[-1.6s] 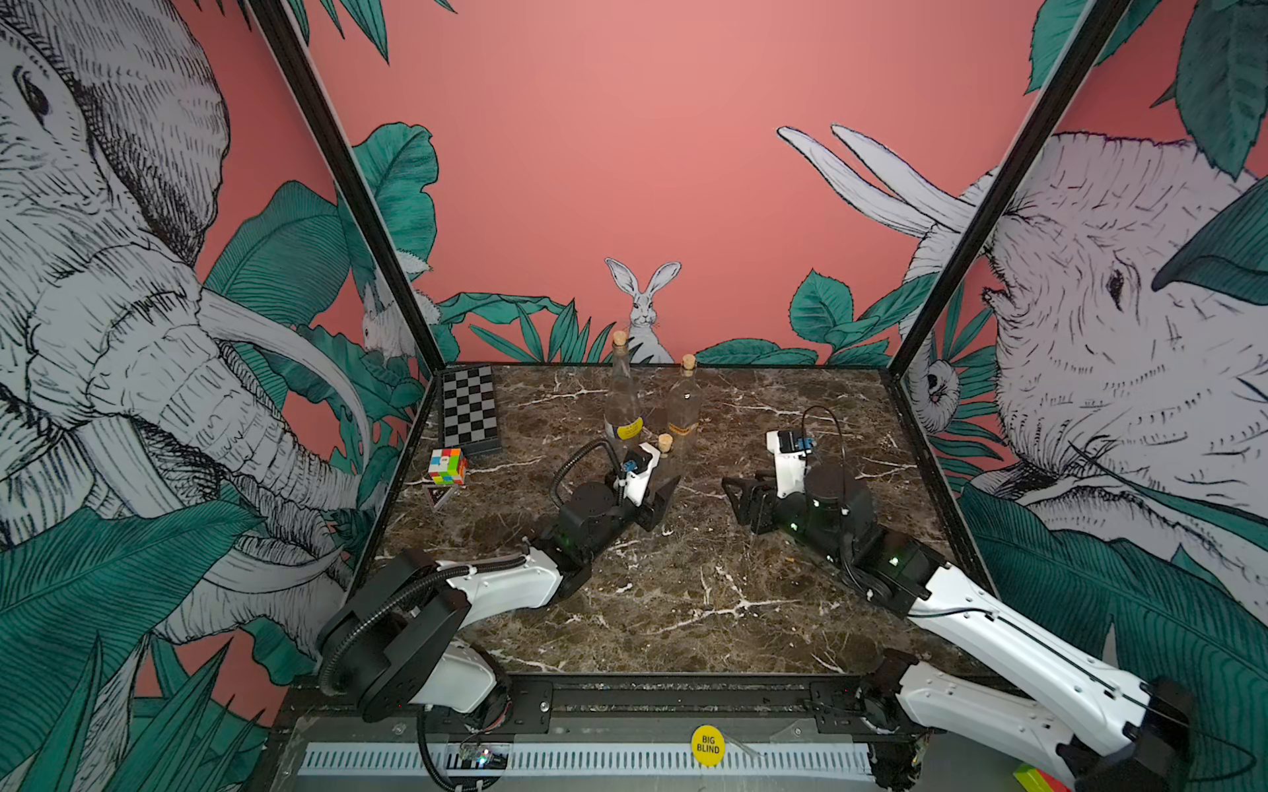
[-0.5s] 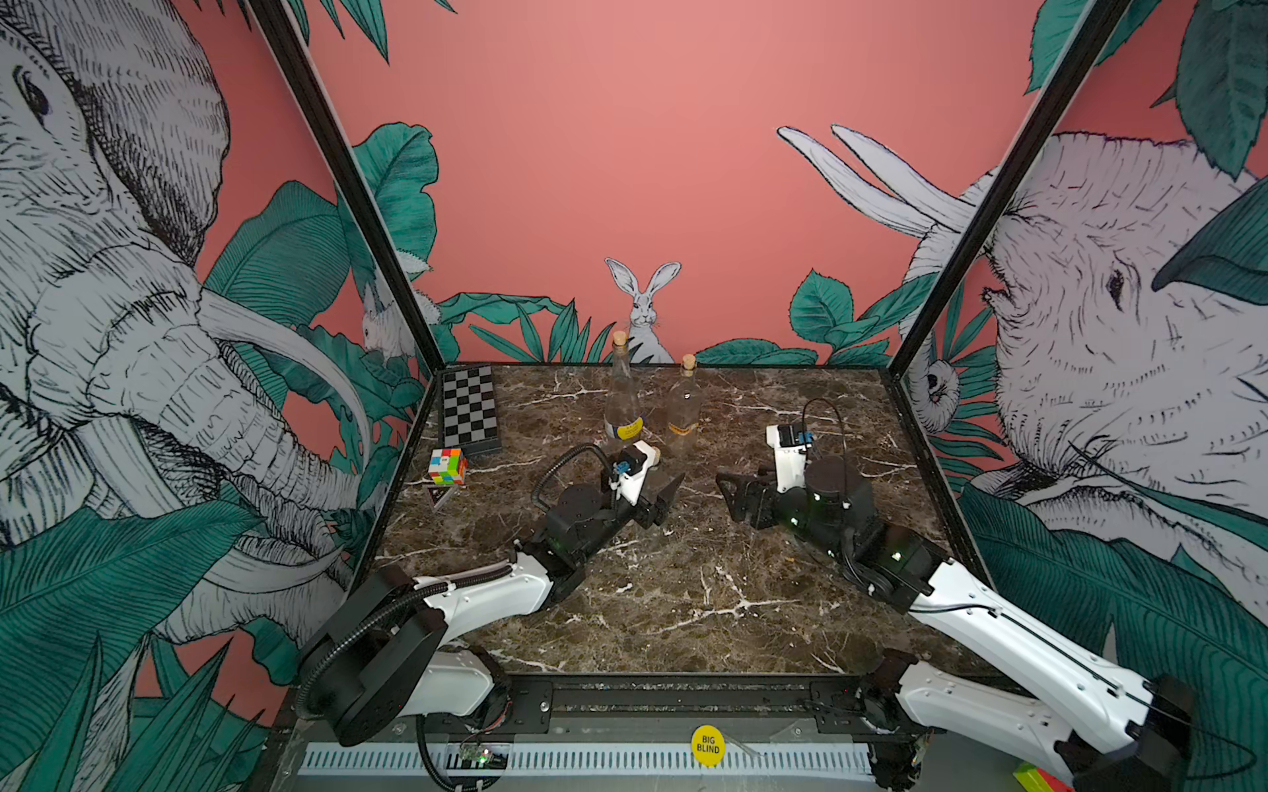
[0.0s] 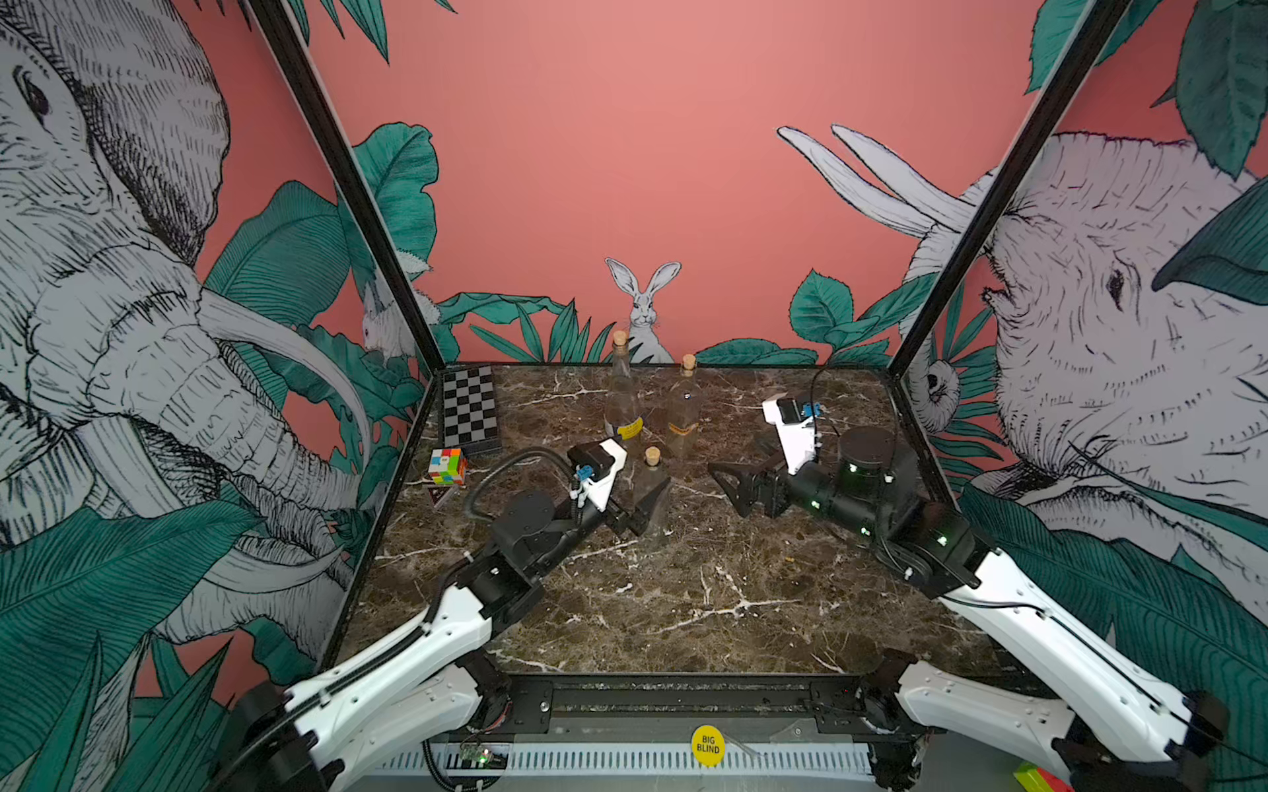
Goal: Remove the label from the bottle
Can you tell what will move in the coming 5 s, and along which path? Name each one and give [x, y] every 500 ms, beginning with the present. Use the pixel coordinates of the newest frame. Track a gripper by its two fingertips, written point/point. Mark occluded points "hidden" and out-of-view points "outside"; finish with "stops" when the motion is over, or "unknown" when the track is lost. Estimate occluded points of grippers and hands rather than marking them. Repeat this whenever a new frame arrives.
clear corked glass bottle: [650, 507] [650, 507] [650, 507] [650, 507] [653, 508] [666, 515] [679, 510] [683, 491] [677, 485] stops
small blue-grey label: [640, 535] [640, 535] [640, 535] [640, 535] [638, 536] [650, 542] [662, 537] [664, 517] [656, 511] stops
robot's left gripper: [622, 438]/[667, 478] [521, 446]/[582, 469] [524, 465]/[583, 483] [527, 463]/[585, 481] [548, 453]/[604, 481] [575, 456]/[622, 501] [605, 497]/[636, 542] [617, 517]/[641, 553] [641, 508]/[661, 540] [646, 505]/[663, 527] [650, 507]/[659, 519]
robot's right gripper: [710, 464]/[749, 439] [660, 474]/[700, 452] [630, 468]/[670, 446] [628, 468]/[640, 460] [634, 473]/[641, 464] [655, 488]/[656, 476] [658, 476]/[662, 465] [674, 441]/[680, 433] [673, 433]/[679, 426] stops

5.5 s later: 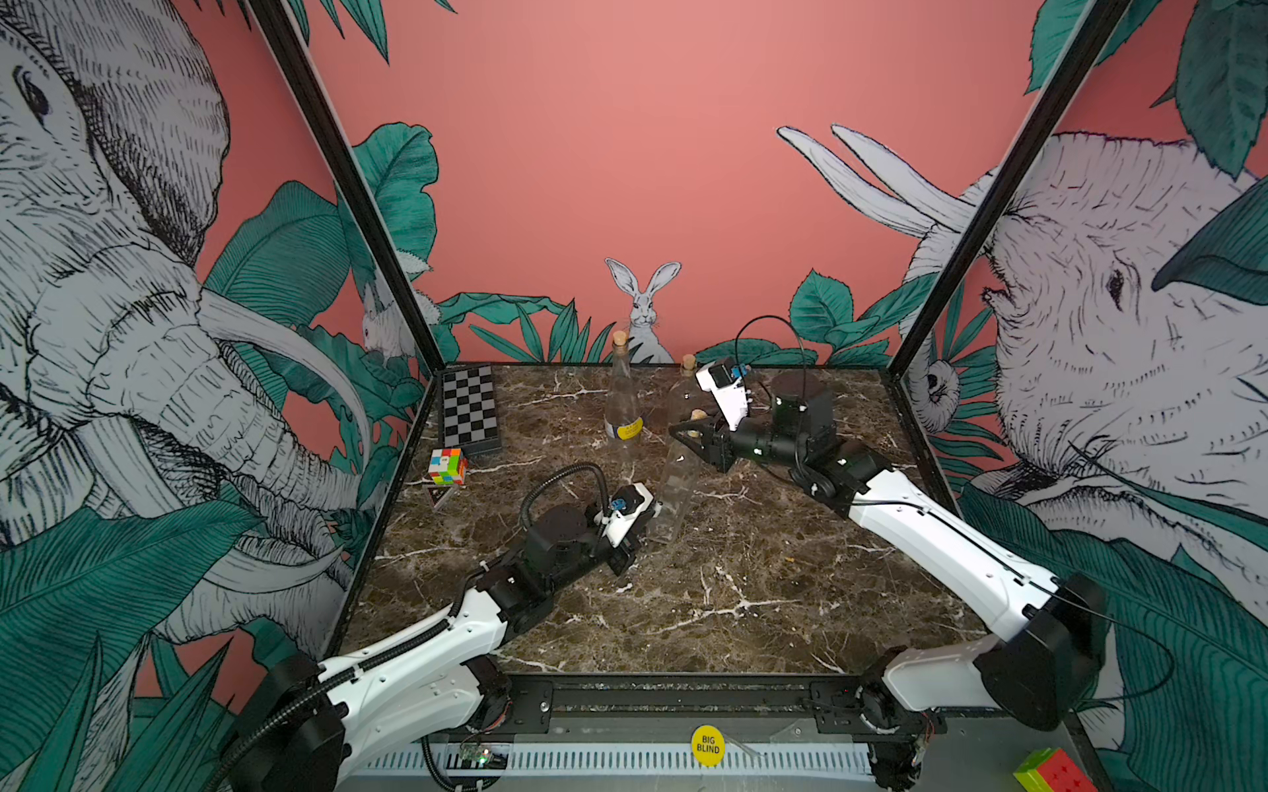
clear corked glass bottle: [674, 481] [674, 481] [672, 480] [670, 479] [669, 483] [666, 493] [666, 497] [673, 501] [711, 515] [705, 512] [714, 522]
small blue-grey label: [656, 509] [656, 509] [649, 507] [642, 505] [641, 506] [636, 509] [636, 509] [634, 508] [634, 505] [632, 514] [630, 550]
robot's left gripper: [653, 512]/[654, 513] [652, 511]/[652, 511] [643, 511]/[643, 511] [636, 508]/[636, 508] [632, 508]/[632, 508] [629, 507]/[629, 507] [628, 507]/[628, 507] [629, 509]/[629, 509] [632, 506]/[632, 506] [629, 515]/[629, 515] [626, 552]/[626, 552]
robot's right gripper: [672, 429]/[678, 423] [673, 429]/[679, 423] [673, 429]/[679, 423] [673, 429]/[679, 423] [671, 438]/[677, 431] [674, 453]/[680, 445] [677, 457]/[682, 449] [676, 461]/[681, 451] [683, 471]/[689, 462] [685, 470]/[690, 461] [699, 480]/[705, 470]

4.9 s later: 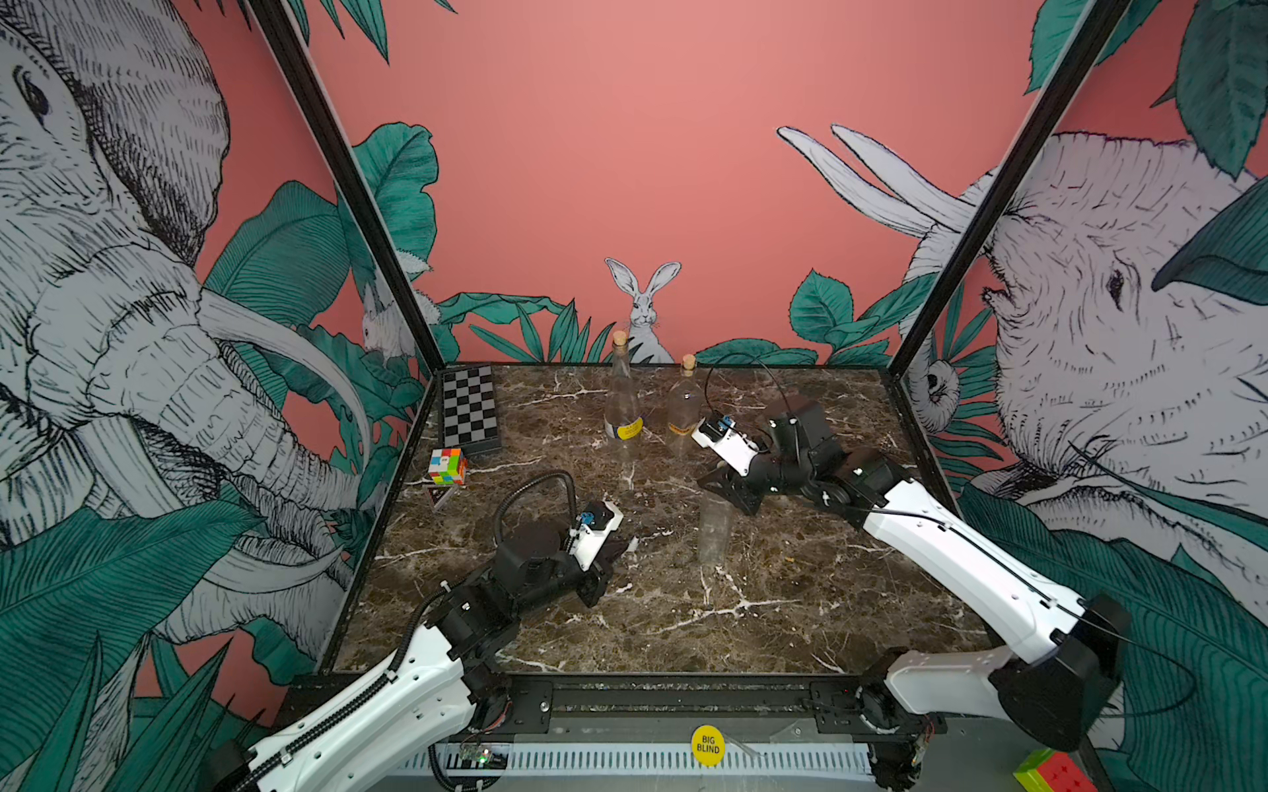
clear corked glass bottle: [715, 523] [709, 519] [709, 519] [709, 519] [709, 519] [706, 518] [704, 517] [703, 517] [704, 516] [741, 482] [784, 436]
small blue-grey label: [632, 544] [618, 588] hidden hidden hidden hidden hidden hidden hidden hidden [573, 604]
robot's left gripper: [628, 546]/[628, 546] [613, 590]/[613, 590] [592, 613]/[592, 613] [578, 619]/[578, 619] [569, 590]/[569, 590] [544, 596]/[544, 596] [573, 603]/[573, 603] [572, 599]/[591, 601] [557, 581]/[596, 586] [571, 493]/[622, 515] [620, 430]/[671, 462]
robot's right gripper: [699, 481]/[704, 472] [696, 479]/[702, 469] [695, 479]/[700, 469] [694, 479]/[699, 469] [693, 478]/[698, 468] [692, 473]/[697, 463] [692, 471]/[698, 462] [691, 472]/[696, 462] [691, 471]/[697, 462] [723, 451]/[732, 444] [782, 375]/[794, 371]

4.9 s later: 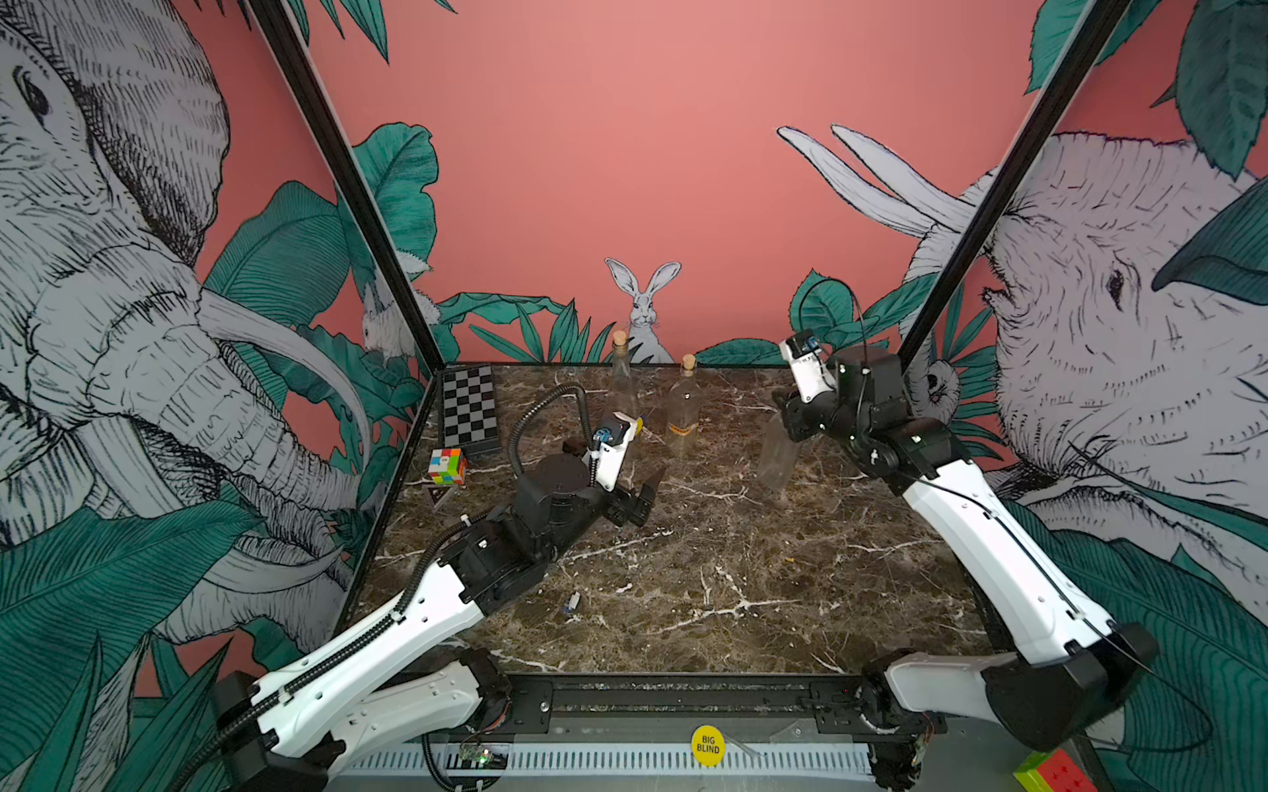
clear corked glass bottle: [781, 445] [792, 410] [787, 398] stops
robot's left gripper: [612, 437]/[664, 468] [631, 440]/[679, 474] [644, 446]/[689, 481] [644, 446]/[688, 481] [623, 441]/[671, 472] [584, 431]/[638, 463] [649, 412]/[697, 444] [690, 399]/[734, 425] [681, 367]/[723, 387] [689, 371]/[720, 386] [701, 376]/[711, 381]
robot's right gripper: [774, 392]/[785, 387] [791, 358]/[802, 356] [790, 349]/[800, 348] [788, 345]/[803, 345] [771, 341]/[814, 339] [851, 341]/[898, 345] [839, 469]/[859, 463] [812, 468]/[830, 472] stops

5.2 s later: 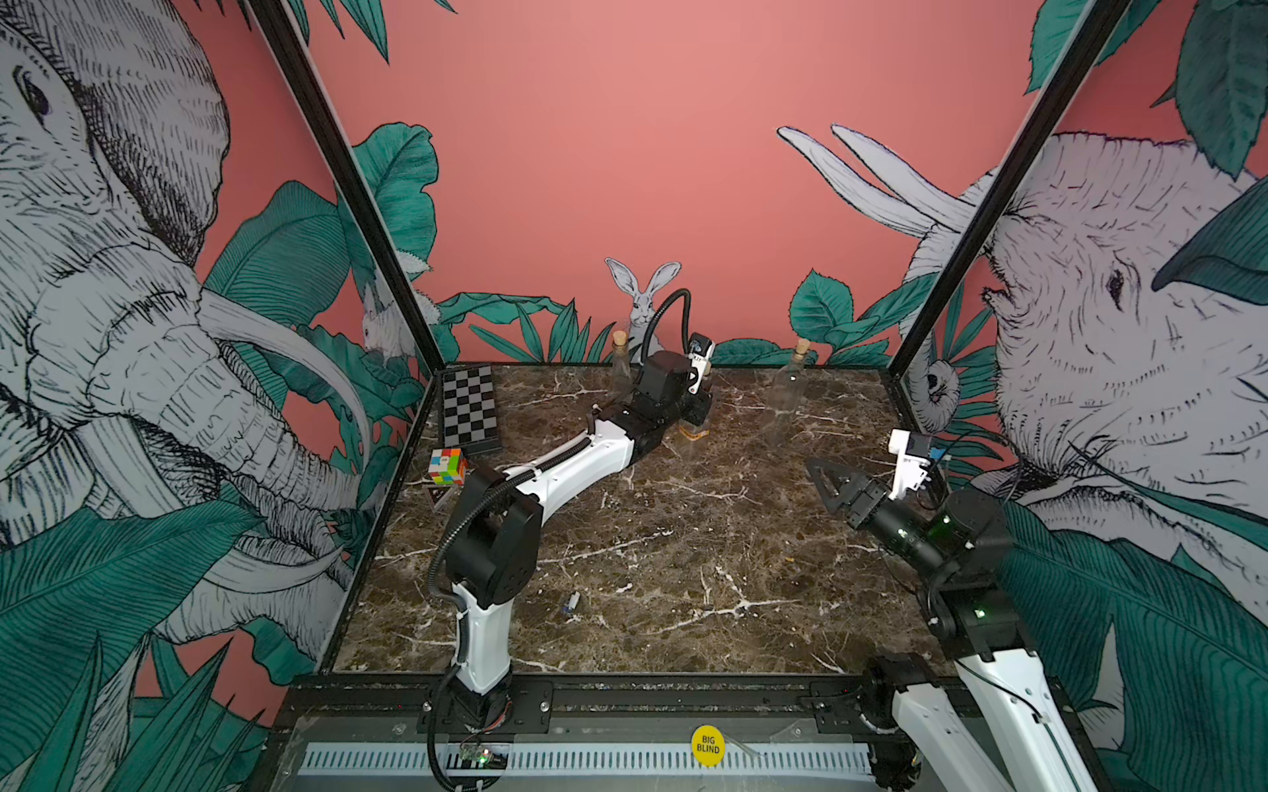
corked glass bottle with orange label: [688, 408] [673, 463] [661, 499] [651, 511] [648, 513] [648, 513] [648, 513] [648, 513] [648, 513] [648, 513] [643, 500]
robot's left gripper: [700, 379]/[711, 384] [681, 421]/[691, 430] [658, 470]/[667, 480] [654, 471]/[663, 481] [642, 458]/[673, 496] [623, 452]/[646, 497] [646, 465]/[659, 508] [649, 471]/[660, 513] [654, 474]/[665, 512] stops

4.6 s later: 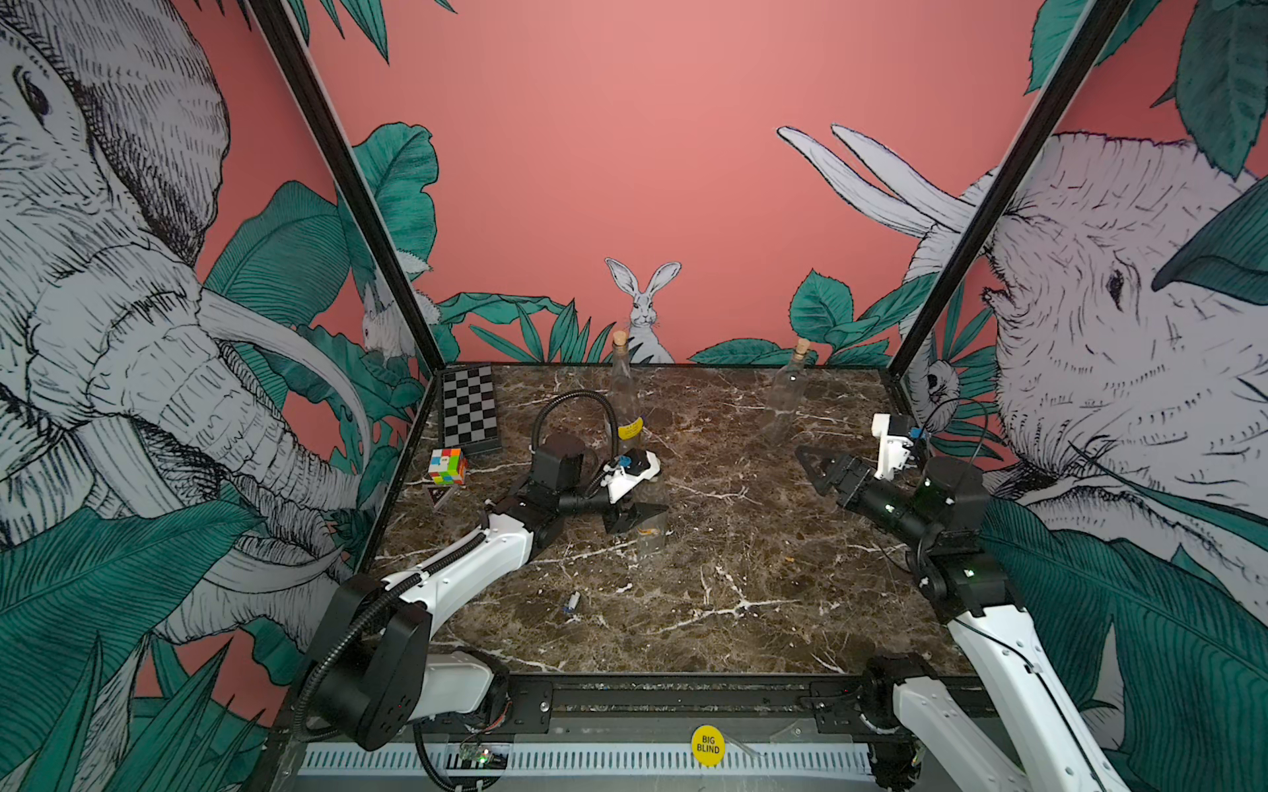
corked glass bottle with orange label: [648, 513] [642, 497] [645, 468] [649, 461] [655, 469] [660, 474] stops
robot's left gripper: [658, 481]/[667, 507] [650, 474]/[662, 499] [637, 413]/[658, 429] [639, 425]/[661, 432] [644, 432]/[666, 438] stops
robot's right gripper: [798, 450]/[818, 461] [800, 442]/[822, 450] [794, 446]/[810, 439] [739, 488]/[750, 466] [716, 503]/[729, 481] [716, 512]/[728, 494] [699, 513]/[709, 497] [679, 510]/[689, 495] [674, 503]/[686, 487] [669, 508]/[679, 493] [682, 503]/[699, 482]

